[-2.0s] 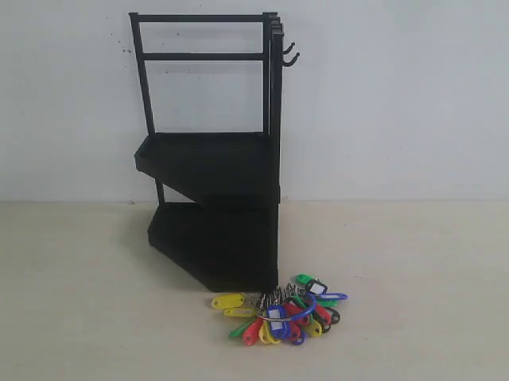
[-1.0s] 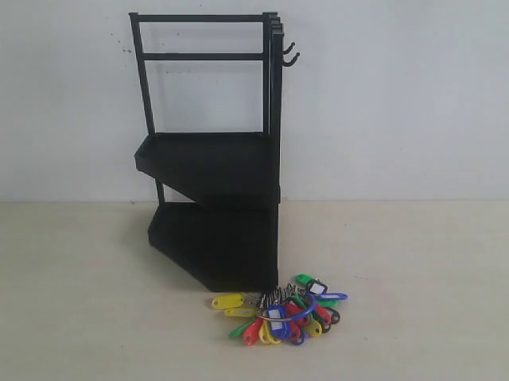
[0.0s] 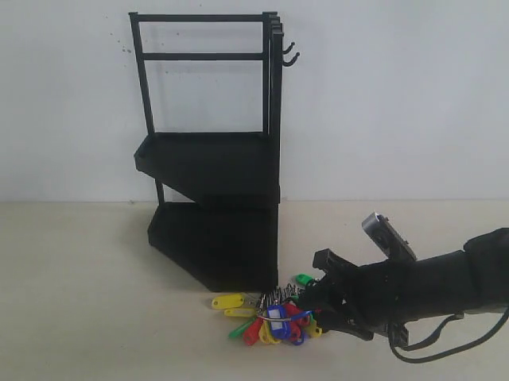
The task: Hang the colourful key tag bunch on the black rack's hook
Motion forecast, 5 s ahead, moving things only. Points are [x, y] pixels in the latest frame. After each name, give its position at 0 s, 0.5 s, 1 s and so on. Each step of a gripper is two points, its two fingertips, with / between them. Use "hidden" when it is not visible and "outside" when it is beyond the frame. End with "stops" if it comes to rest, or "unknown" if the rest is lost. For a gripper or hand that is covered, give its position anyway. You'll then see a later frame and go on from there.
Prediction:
colourful key tag bunch: [282, 312] [281, 312] [281, 313] [279, 313] [286, 316] [321, 319] [360, 324] [367, 345] [367, 343] [363, 340] [422, 330]
robot's right gripper: [300, 300]/[320, 321] [298, 301]/[319, 321] [296, 295]/[317, 314] [282, 313]/[303, 332] [291, 313]/[297, 318] [318, 274]/[323, 276] [371, 295]/[377, 294] [373, 353]/[379, 353] [358, 359]/[390, 355] [371, 343]/[373, 343] [427, 288]/[429, 286]

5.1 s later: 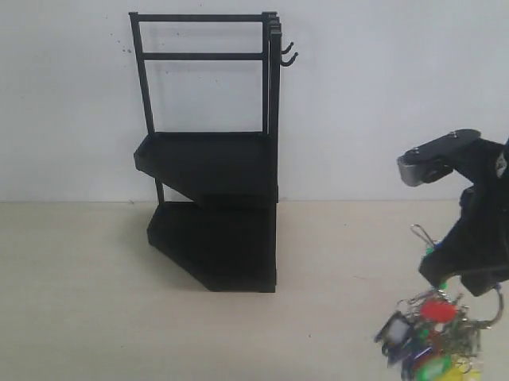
colourful key tag bunch: [437, 328] [456, 335] [398, 272] [397, 252] [381, 266] [384, 230] [345, 193] [315, 107] [311, 95] [320, 98] [311, 103]
robot's right gripper: [453, 287]/[455, 286] [484, 307]/[486, 306] [427, 246]/[429, 245] [399, 224]/[401, 223] [378, 230]/[379, 229] [384, 207]/[385, 206] [352, 138]/[354, 138] [324, 75]/[325, 75] [318, 65]/[320, 64] [330, 64]/[331, 64] [314, 58]/[316, 58]

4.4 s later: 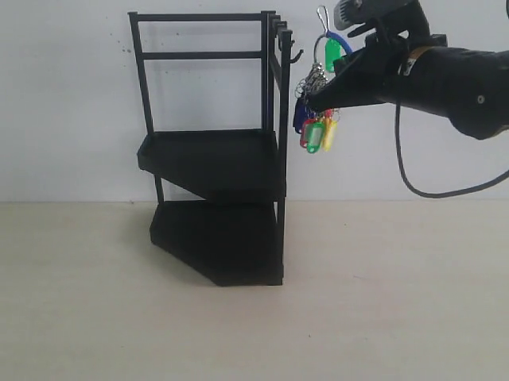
colourful key tag bunch: [322, 97] [313, 102] [304, 107] [298, 111] [294, 114] [291, 117] stops
robot's right gripper: [333, 64]/[334, 63] [320, 58]/[321, 57] [311, 75]/[313, 75] [297, 92]/[326, 82] [303, 102]/[336, 89] [346, 171]/[381, 161] [477, 368]/[477, 367] [462, 352]/[463, 352] [429, 280]/[429, 280] outside outside

